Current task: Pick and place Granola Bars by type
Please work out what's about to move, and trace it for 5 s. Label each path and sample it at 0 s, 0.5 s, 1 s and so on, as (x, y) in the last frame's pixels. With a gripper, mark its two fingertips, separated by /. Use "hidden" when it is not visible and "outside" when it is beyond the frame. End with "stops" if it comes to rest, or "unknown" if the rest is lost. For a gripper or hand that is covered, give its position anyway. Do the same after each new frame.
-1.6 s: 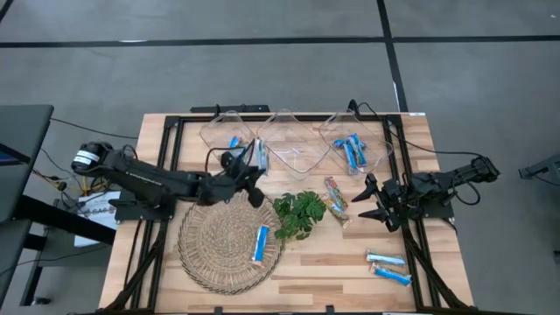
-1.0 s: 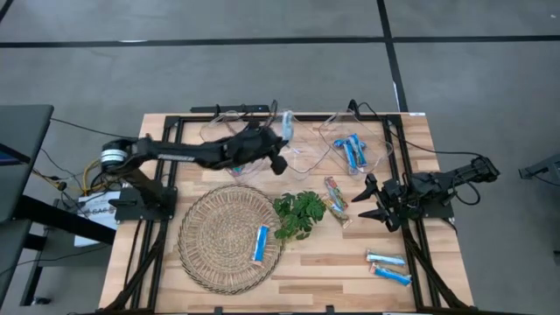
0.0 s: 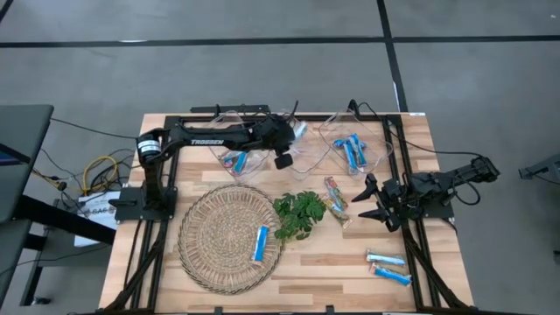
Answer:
light blue granola bar: (297, 136) (291, 143) (287, 148) stops
bright blue granola bar: (260, 244) (260, 244) (260, 244) (260, 244) (260, 244) (260, 244) (261, 244) (268, 245) (277, 247) (285, 248) (293, 218)
robot's left gripper: (290, 141)/(291, 143) (291, 137)/(294, 145) (277, 171)/(278, 180) (254, 223)/(255, 232) (254, 241)/(259, 248) (258, 241)/(263, 247) (255, 241)/(261, 248) (256, 244)/(262, 250) (263, 248)/(264, 250) (281, 251)/(282, 255) (293, 223)/(293, 227)

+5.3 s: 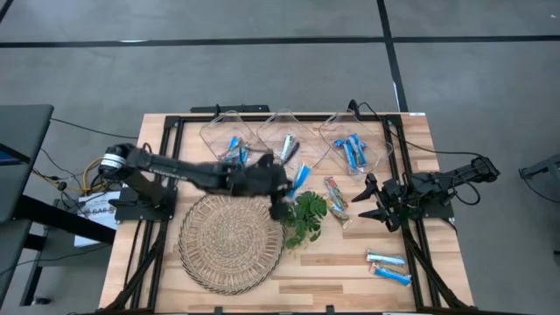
bright blue granola bar: (297, 181) (286, 123) (289, 128) (293, 133) (296, 147) (297, 153) stops
robot's left gripper: (296, 184)/(297, 187) (284, 128)/(286, 131) (279, 114)/(281, 117) (292, 130)/(293, 132) (290, 131)/(293, 139) (296, 137)/(299, 147) (261, 187)/(262, 197) (233, 198)/(232, 209) (227, 195)/(226, 206) (221, 194)/(219, 206) (219, 193)/(216, 205)

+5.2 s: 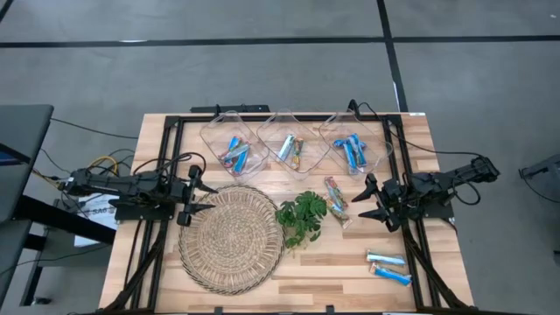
red and green granola bar: (336, 193) (336, 193) (336, 193) (336, 193) (336, 193) (336, 193) (336, 193) (336, 192) (334, 179) (313, 153) (278, 142)
robot's right gripper: (358, 215)/(351, 202) (358, 215)/(351, 202) (361, 207)/(353, 201) (347, 192)/(351, 186) (336, 197)/(345, 190) (336, 199)/(345, 191) (335, 200)/(344, 192) (337, 196)/(339, 195) (333, 181)/(334, 180) (315, 159)/(316, 158) (279, 149)/(279, 147)

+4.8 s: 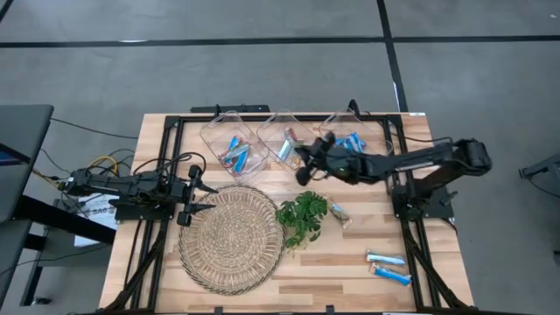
red and green granola bar: (295, 143) (254, 141) (245, 145) (237, 149) stops
robot's right gripper: (294, 149)/(295, 148) (262, 147)/(262, 145) (252, 145)/(252, 144) (254, 152)/(254, 151) (254, 154)/(254, 146) (257, 161)/(258, 150) (308, 189)/(311, 180) (340, 201)/(344, 194) (338, 209)/(343, 200) (335, 214)/(342, 204) (333, 217)/(340, 206)

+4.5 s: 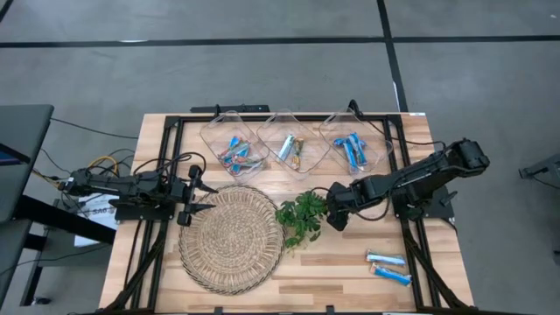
yellow and green granola bar: hidden hidden hidden hidden (330, 163) (319, 148) hidden hidden hidden (303, 158) (303, 158)
robot's right gripper: (335, 214)/(342, 204) (333, 217)/(340, 206) (336, 213)/(339, 208) (332, 194)/(336, 190) (327, 162)/(331, 158) (322, 152)/(326, 148) (300, 145)/(303, 140) (297, 150)/(298, 145) (297, 157)/(298, 151) (295, 157)/(298, 145) (305, 152)/(312, 141)

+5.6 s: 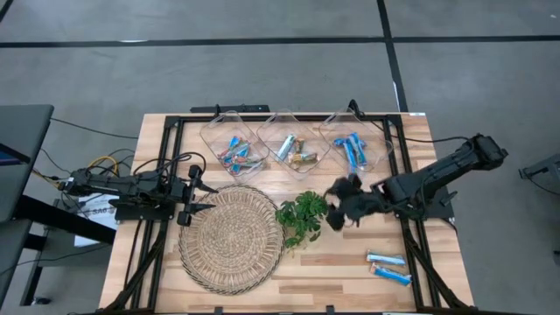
light blue granola bar: (385, 258) (385, 258) (385, 258) (385, 258) (385, 258) hidden (366, 241) (352, 215) (341, 183) (326, 156) (316, 147)
robot's right gripper: (320, 204)/(327, 193) (345, 262)/(348, 250) (379, 261)/(384, 249) (390, 264)/(393, 250) (389, 265)/(391, 251) (386, 263)/(387, 257) (374, 254)/(375, 251) (342, 218)/(344, 215) (332, 177)/(335, 175) (322, 151)/(325, 149) (312, 144)/(314, 142)

